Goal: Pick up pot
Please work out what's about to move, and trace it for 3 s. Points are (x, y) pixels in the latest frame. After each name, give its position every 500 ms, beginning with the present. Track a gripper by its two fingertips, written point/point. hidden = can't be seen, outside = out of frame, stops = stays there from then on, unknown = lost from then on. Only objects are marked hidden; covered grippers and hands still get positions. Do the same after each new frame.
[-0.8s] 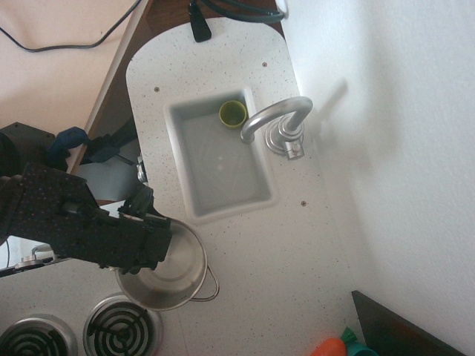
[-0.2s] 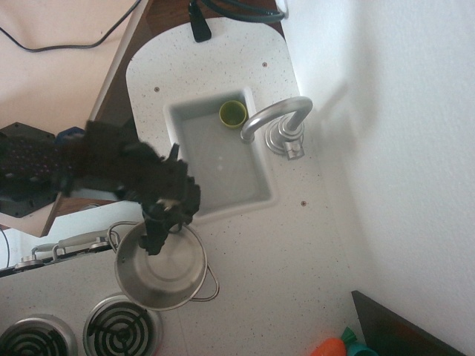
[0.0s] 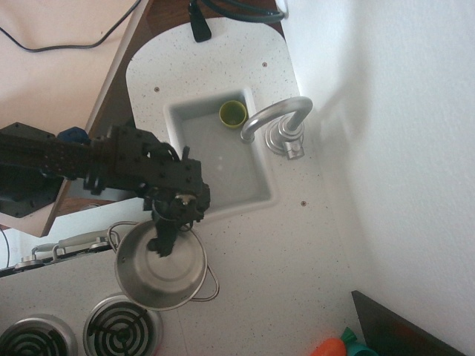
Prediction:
silver metal pot: (162, 263) (167, 277) (175, 286) (174, 288) (158, 297) (138, 309) (131, 311)
black robot gripper: (163, 256)/(170, 225) (159, 273)/(155, 230) (165, 276)/(160, 239) (164, 257)/(161, 243) (142, 284)/(142, 266) (108, 310)/(111, 287) (96, 314)/(101, 291)

